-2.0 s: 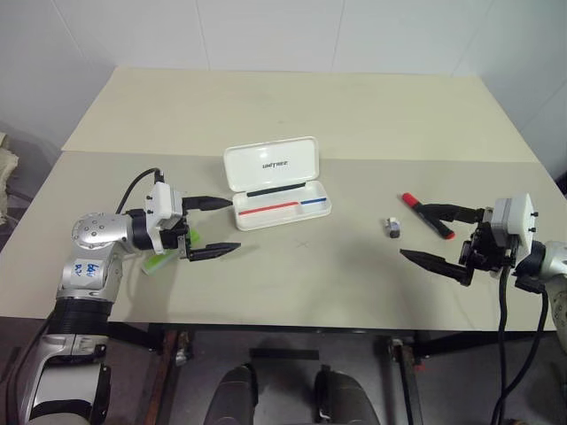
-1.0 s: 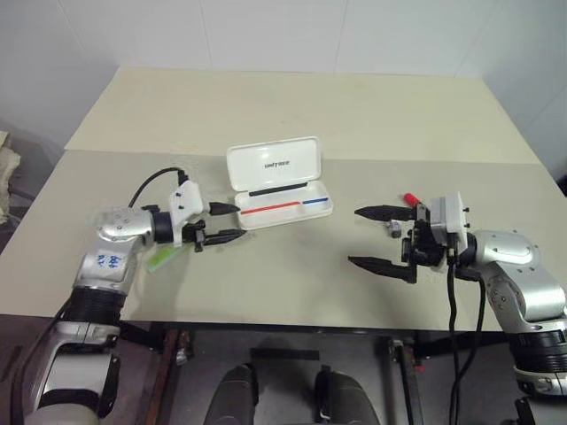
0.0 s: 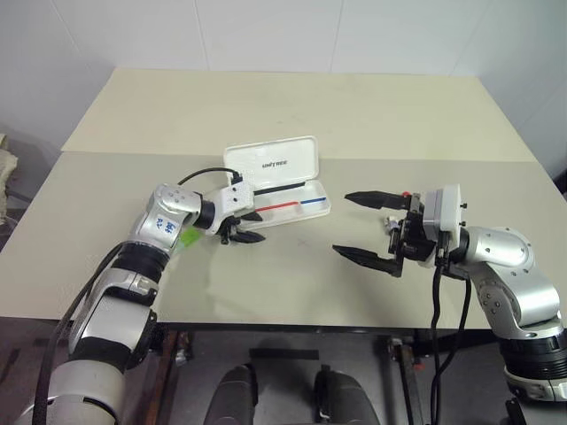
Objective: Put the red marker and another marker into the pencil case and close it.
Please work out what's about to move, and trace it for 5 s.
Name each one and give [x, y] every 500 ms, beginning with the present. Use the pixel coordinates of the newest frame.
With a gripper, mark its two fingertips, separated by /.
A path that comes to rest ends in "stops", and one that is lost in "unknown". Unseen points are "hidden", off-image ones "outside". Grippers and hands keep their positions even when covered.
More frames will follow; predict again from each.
white pencil case: [278, 183] [280, 188] [290, 207] [299, 213] [300, 217] [297, 216] [295, 216] [291, 216] [287, 216] [282, 216] [282, 216]
red and black marker: [428, 216] hidden hidden hidden [434, 218] [430, 217] [426, 215] [421, 214] [415, 212] [362, 196] [296, 208]
green highlighter: [171, 251] [171, 251] [171, 251] hidden hidden hidden hidden hidden [163, 257] [157, 260] [156, 259]
small grey and white eraser: [392, 228] [392, 228] [392, 228] hidden hidden hidden [392, 227] [387, 225] [383, 222] stops
left gripper: [263, 220]/[266, 238] [262, 226]/[264, 233] [267, 246]/[268, 254] [279, 252]/[280, 266] [287, 251]/[288, 280] [282, 232]/[287, 274] [272, 207]/[279, 255] [249, 197]/[257, 246] [227, 188]/[236, 236] [220, 192]/[230, 240] [209, 201]/[222, 246]
right gripper: [344, 196]/[332, 246] [344, 189]/[330, 240] [342, 187]/[330, 238] [340, 188]/[327, 239] [338, 189]/[324, 240] [355, 183]/[337, 228] [425, 167]/[397, 189] [419, 188]/[401, 201] [414, 209]/[406, 214] [365, 191]/[360, 202] [300, 202]/[298, 216]

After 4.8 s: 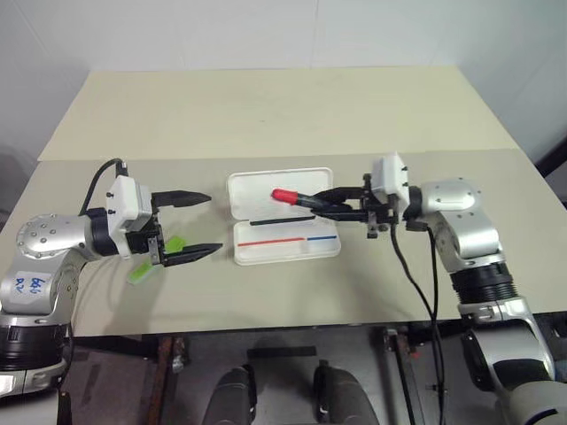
red and black marker: [307, 201] [280, 219] [283, 223] [283, 223] [284, 223] [284, 223] [284, 223] [287, 223] [287, 223] [293, 227] [291, 225]
green highlighter: [157, 259] [155, 259] [153, 261] [155, 260] [155, 259] [156, 259] [173, 254] [228, 234] [268, 244] [279, 249] [278, 249]
left gripper: [212, 198]/[223, 244] [206, 205]/[220, 249] [207, 203]/[222, 248] [160, 224]/[183, 262] [136, 248]/[162, 276] [136, 258]/[154, 274] [158, 259]/[167, 271] [212, 233]/[218, 250] [252, 238]/[255, 255] [267, 234]/[267, 259] [257, 222]/[261, 256]
right gripper: [313, 196]/[310, 211] [281, 212]/[281, 223] [279, 207]/[283, 240] [308, 209]/[313, 256] [326, 208]/[330, 259] [329, 201]/[330, 254] [324, 198]/[325, 251] [326, 203]/[322, 253] [339, 205]/[329, 255] [351, 205]/[334, 253] [377, 206]/[350, 235]

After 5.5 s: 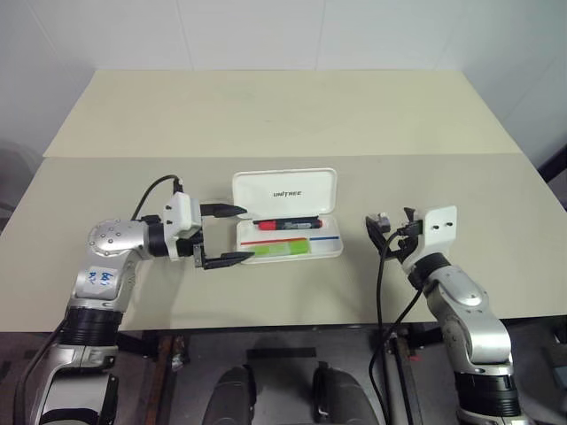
white pencil case: [287, 216] [282, 216] [279, 216] [276, 216] [276, 216] [276, 216] [276, 216] [275, 216] [274, 216] [280, 216] [284, 218]
small grey and white eraser: [383, 222] [364, 223] [343, 226] [322, 228] [313, 238] [315, 242] [318, 244] [317, 245] [316, 245] [321, 244] [323, 244]
left gripper: [247, 211]/[255, 253] [240, 202]/[251, 245] [235, 196]/[247, 240] [229, 189]/[244, 235] [230, 194]/[244, 238] [229, 195]/[244, 239] [229, 194]/[244, 238] [224, 202]/[234, 234] [211, 204]/[215, 212] [207, 186]/[209, 189] [225, 176]/[228, 179]
right gripper: [404, 208]/[367, 217] [381, 211]/[353, 220] [353, 217]/[336, 227] [324, 222]/[319, 234] [313, 231]/[311, 243] [313, 229]/[313, 246] [314, 217]/[317, 247] [340, 200]/[338, 242] [379, 194]/[367, 236] [375, 191]/[360, 234] [369, 193]/[354, 236]

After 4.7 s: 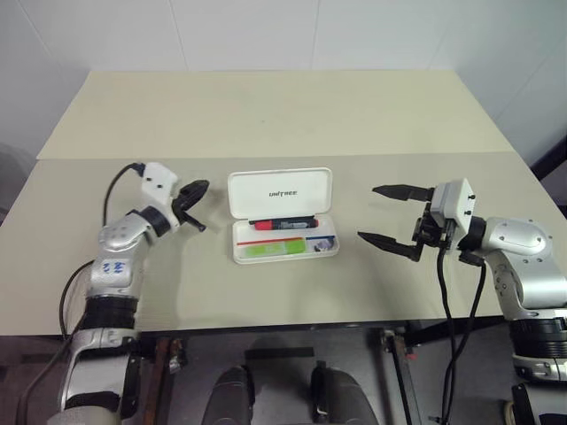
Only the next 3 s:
white pencil case: [283, 216] [285, 219] [288, 226] [290, 233] [289, 236] [283, 239] [284, 239]
left gripper: [206, 181]/[209, 184] [237, 173]/[240, 176] [262, 197]/[264, 201] [292, 224]/[294, 228] [299, 238]/[301, 242] [290, 236]/[291, 239] [242, 221]/[252, 251]
right gripper: [372, 189]/[357, 233] [368, 195]/[353, 237] [369, 191]/[351, 234] [371, 187]/[350, 231] [372, 182]/[349, 226] [363, 174]/[341, 220] [360, 180]/[340, 222]

